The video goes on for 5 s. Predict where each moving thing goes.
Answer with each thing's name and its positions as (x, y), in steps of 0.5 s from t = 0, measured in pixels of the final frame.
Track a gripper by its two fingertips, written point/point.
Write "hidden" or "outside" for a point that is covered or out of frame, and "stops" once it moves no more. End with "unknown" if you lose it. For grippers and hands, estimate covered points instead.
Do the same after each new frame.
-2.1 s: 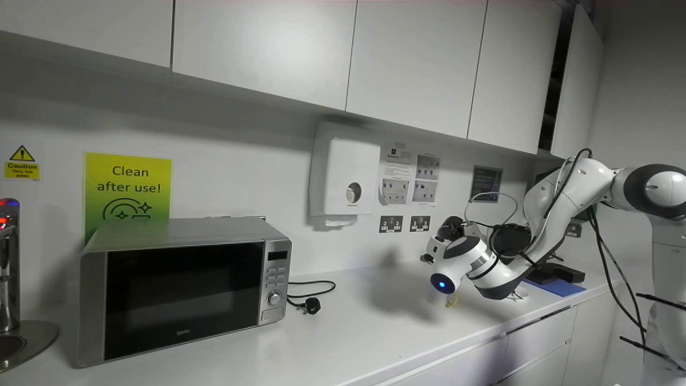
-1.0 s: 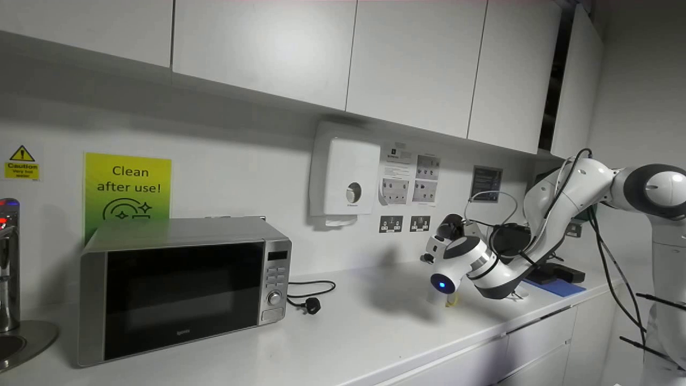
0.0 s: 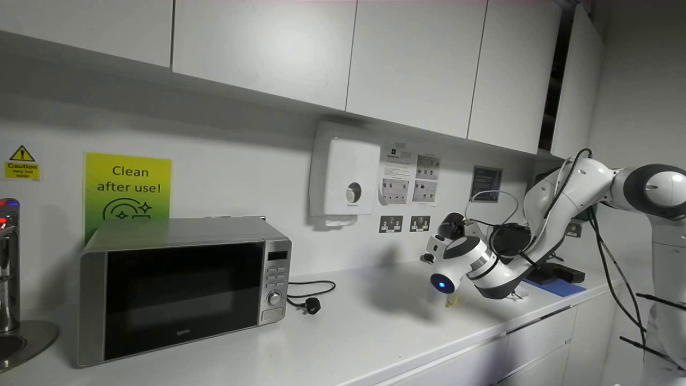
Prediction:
gripper: (463, 224)/(465, 228) (463, 224)/(465, 228) (463, 224)/(466, 228) (465, 224)/(467, 229) (467, 222)/(468, 227) (468, 219)/(469, 223) (469, 214)/(470, 219) (472, 212)/(472, 217) (475, 212)/(474, 217) (477, 215)/(476, 219) (473, 220)/(472, 224)

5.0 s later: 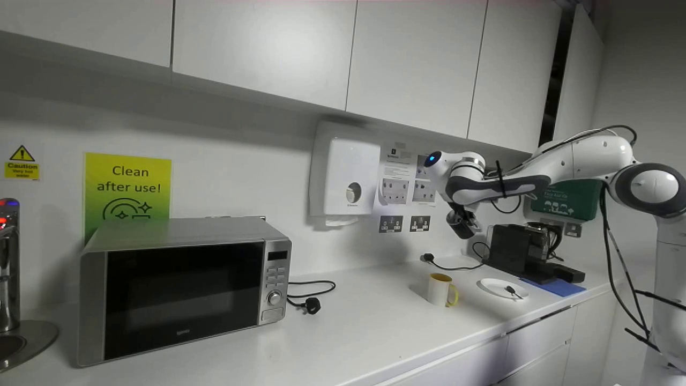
dark grey mug: (462, 227) (458, 229) (454, 231) (452, 235) (456, 246) (456, 258) (457, 268) (457, 272) (457, 276) stops
gripper: (473, 220)/(472, 224) (471, 221)/(468, 224) (466, 224)/(463, 226) (466, 235)/(464, 236) (472, 247)/(469, 247) (470, 258)/(468, 258) (472, 268)/(470, 268) (471, 271)/(469, 272) (471, 275)/(468, 276) stops

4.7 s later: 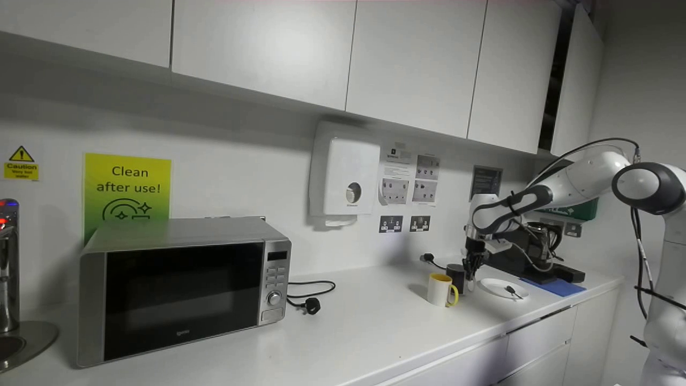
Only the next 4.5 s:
gripper: (471, 279)/(469, 280) (471, 280)/(468, 281) (474, 274)/(465, 278) (473, 263)/(463, 268) (474, 254)/(464, 260) (477, 250)/(468, 256) (481, 251)/(474, 257) (485, 251)/(479, 258) stops

